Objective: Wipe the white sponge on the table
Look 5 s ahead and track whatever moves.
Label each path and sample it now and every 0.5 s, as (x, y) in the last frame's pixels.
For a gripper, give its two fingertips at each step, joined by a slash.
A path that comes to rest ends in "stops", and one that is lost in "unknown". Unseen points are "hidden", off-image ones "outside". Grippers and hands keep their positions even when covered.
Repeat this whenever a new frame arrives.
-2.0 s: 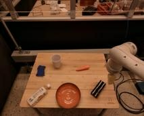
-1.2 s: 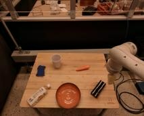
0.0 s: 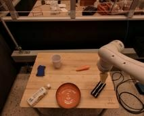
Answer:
robot's right gripper: (104, 82)/(99, 66) (99, 81)/(93, 65) (92, 80)/(85, 65) (85, 80)/(77, 65) (79, 78)/(70, 64) (75, 76)/(65, 63) (71, 75)/(60, 62) (68, 74)/(57, 62) (66, 73)/(54, 62) (64, 72)/(52, 62) (63, 71)/(50, 62)

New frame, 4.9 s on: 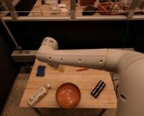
robot's right gripper: (63, 71)/(50, 62) (62, 70)/(48, 62) (60, 70)/(46, 63) (58, 70)/(44, 63) (57, 70)/(42, 63) (56, 69)/(41, 63) (54, 70)/(39, 64) (53, 70)/(38, 65) (52, 71)/(37, 66) (50, 72)/(36, 67) (49, 72)/(35, 68)

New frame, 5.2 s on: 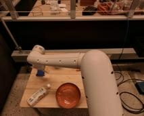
robot's right gripper: (48, 72)/(34, 68) (46, 72)/(35, 69) (44, 71)/(42, 71) (44, 73)/(43, 73) (46, 74)/(45, 74) (48, 75)/(47, 75) (51, 77)/(45, 76) (55, 74)/(42, 71) (55, 67)/(42, 64) (48, 65)/(34, 63) (47, 66)/(33, 64)

